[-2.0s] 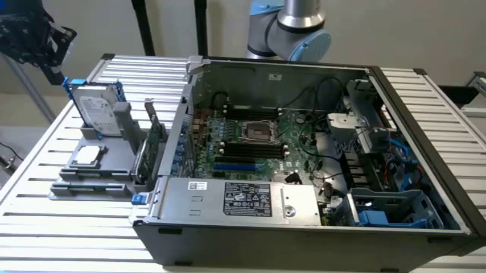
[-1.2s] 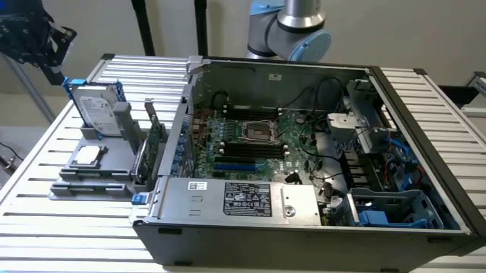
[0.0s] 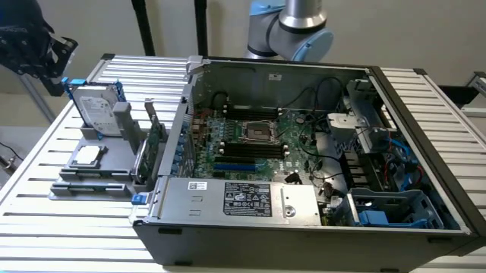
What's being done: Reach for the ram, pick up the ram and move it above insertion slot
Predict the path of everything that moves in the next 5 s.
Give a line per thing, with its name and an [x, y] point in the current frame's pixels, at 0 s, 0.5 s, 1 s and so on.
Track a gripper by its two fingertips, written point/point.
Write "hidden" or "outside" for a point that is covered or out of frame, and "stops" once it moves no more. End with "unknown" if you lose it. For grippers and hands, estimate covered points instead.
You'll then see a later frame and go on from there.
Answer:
gripper: [60, 94]/[59, 94] [62, 102]/[62, 102] [63, 111]/[63, 111] [62, 121]/[62, 121] [62, 129]/[62, 129] stops

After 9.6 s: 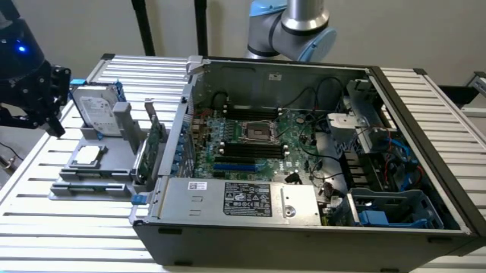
gripper: [59, 135]/[58, 135] [59, 136]/[58, 136] [60, 135]/[59, 135] [60, 134]/[60, 135] [64, 131]/[58, 137] [69, 129]/[59, 141] [72, 133]/[62, 145] [74, 136]/[65, 148] [76, 140]/[68, 152] [78, 144]/[70, 155] [79, 147]/[72, 159]

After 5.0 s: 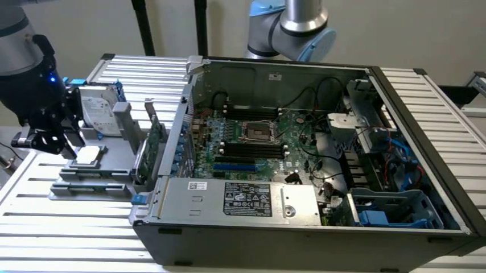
gripper: [79, 147]/[72, 159] [81, 151]/[74, 163] [83, 155]/[75, 167] [83, 160]/[77, 172] [84, 165]/[78, 177] [86, 170]/[79, 182] [87, 173]/[81, 185] [89, 175]/[83, 187] [91, 178]/[84, 190] [93, 181]/[86, 193] [94, 183]/[88, 195]

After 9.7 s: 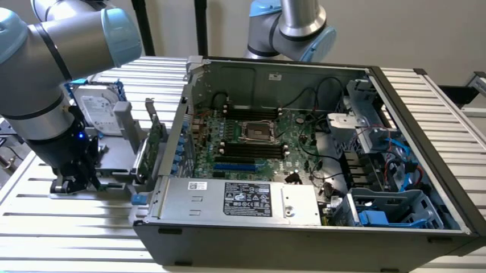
RAM stick: [89, 187] [89, 187] [89, 187] [89, 187] [89, 187] [87, 184] [85, 181] [83, 177] [81, 174] [78, 169] [74, 162]
gripper: [95, 189]/[94, 191] [95, 189]/[94, 191] [95, 189]/[94, 191] [95, 189]/[94, 191] [95, 189]/[94, 191] [95, 189]/[94, 190] [94, 187]/[93, 189] [92, 185]/[91, 186] [88, 179]/[87, 181] [84, 172]/[83, 174] [81, 165]/[81, 166]

